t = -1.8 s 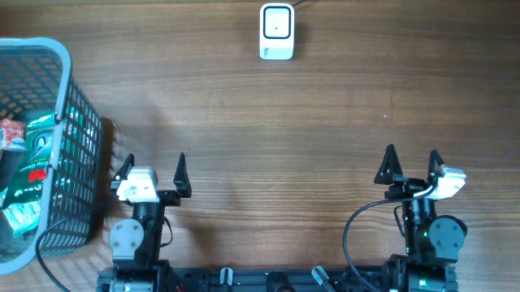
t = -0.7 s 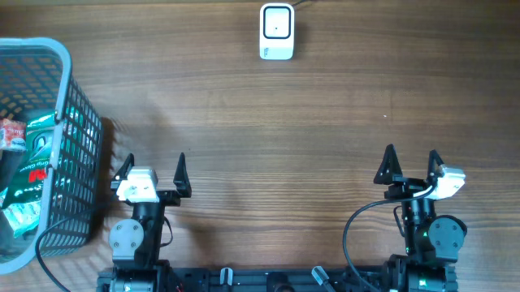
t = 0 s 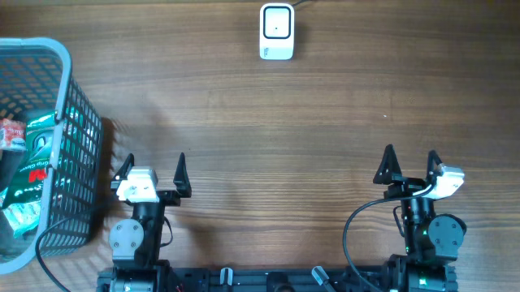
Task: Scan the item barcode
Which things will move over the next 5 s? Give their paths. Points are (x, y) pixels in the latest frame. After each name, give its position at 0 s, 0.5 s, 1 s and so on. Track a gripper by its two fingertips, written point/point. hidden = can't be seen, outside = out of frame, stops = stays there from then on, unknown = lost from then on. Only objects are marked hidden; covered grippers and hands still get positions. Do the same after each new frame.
robot's left gripper: (135, 154)/(179, 154) (153, 151)/(195, 159) (160, 150)/(202, 163) (168, 155)/(208, 169) (168, 155)/(207, 169) (161, 150)/(203, 164) (139, 109)/(187, 119) (133, 91)/(182, 101) outside/(2, 76) outside (25, 209)/(11, 162)

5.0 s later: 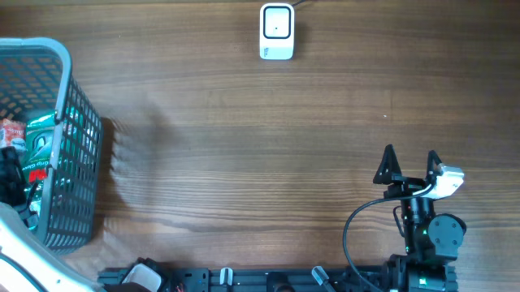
green 3M glove packet: (34, 161) (35, 159) (36, 157) (36, 143) (37, 128) (39, 149) (41, 162) (43, 161) (43, 159) (44, 155) (27, 128)
robot's left gripper: (25, 209)/(11, 162) (51, 200)/(48, 157) (57, 187)/(57, 148) (57, 146)/(57, 146) (7, 108)/(7, 108) (21, 164)/(16, 114) (25, 195)/(21, 148) (32, 212)/(31, 165) (49, 208)/(47, 165) (58, 178)/(55, 157) (44, 129)/(44, 129)

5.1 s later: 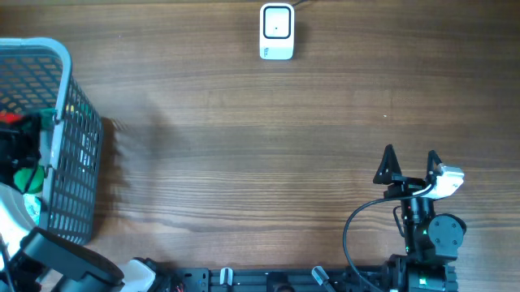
green 3M glove packet: (23, 122) (84, 93) (146, 64) (169, 57) (200, 88) (248, 105) (276, 106) (276, 120) (296, 138) stops
robot's left gripper: (36, 114)/(36, 114) outside (152, 86)/(152, 86) (169, 80)/(169, 80) (217, 100)/(217, 100) (268, 130)/(268, 130) (253, 119)/(253, 119) (248, 94)/(248, 96) (294, 142)/(297, 181) (284, 143)/(301, 182) (251, 120)/(289, 145)

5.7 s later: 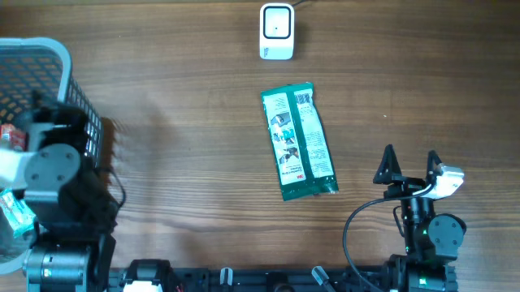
small jar with green lid: hidden hidden hidden hidden hidden hidden (37, 111) (179, 107) (240, 121) (242, 131) (242, 131)
robot's left gripper: (18, 147)/(34, 95) outside (40, 196)/(24, 156) (37, 192)/(21, 152) (46, 194)/(37, 160) (44, 184)/(37, 158) (7, 107)/(1, 76) (179, 92)/(197, 72) (234, 138)/(259, 124) (169, 73)/(210, 46) outside

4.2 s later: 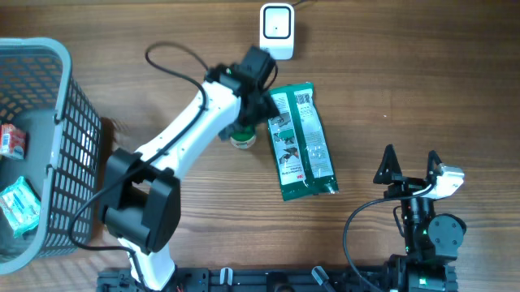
light teal wipes packet: (19, 207) hidden (19, 207) (19, 207) (19, 207) (19, 207) (26, 178) (45, 49) (170, 43) (295, 95) (354, 131)
small red and white pack: (11, 141) hidden (11, 141) (11, 141) (11, 141) (11, 141) (4, 131) (41, 134) hidden (41, 134) (41, 134)
robot's left gripper: (231, 129)/(267, 114) (71, 87)/(102, 42) outside (9, 199)/(36, 166) (8, 207)/(37, 175) (25, 206)/(32, 198) (41, 150)/(41, 150) (42, 54)/(42, 54) (166, 49)/(166, 49) (319, 102)/(319, 102) (352, 125)/(352, 125)

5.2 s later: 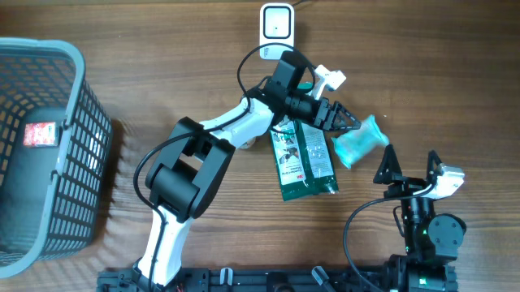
small jar with green lid: (242, 131) (242, 131) (242, 131) (242, 131) (242, 131) (242, 131) (242, 131) (240, 130) (231, 129) (225, 128) (225, 128)
small red and white pack: (41, 134) (41, 134) hidden (41, 134) (41, 134) (39, 134) hidden (263, 108) (275, 153) (270, 152) (270, 152)
robot's left gripper: (348, 122)/(360, 126) (282, 72)/(311, 71) (20, 99)/(44, 50) (12, 155)/(11, 113) (29, 147)/(36, 120) (33, 136)/(33, 136) outside (278, 113)/(278, 113) (251, 118)/(292, 120) (22, 93)/(49, 40) (1, 125)/(37, 93)

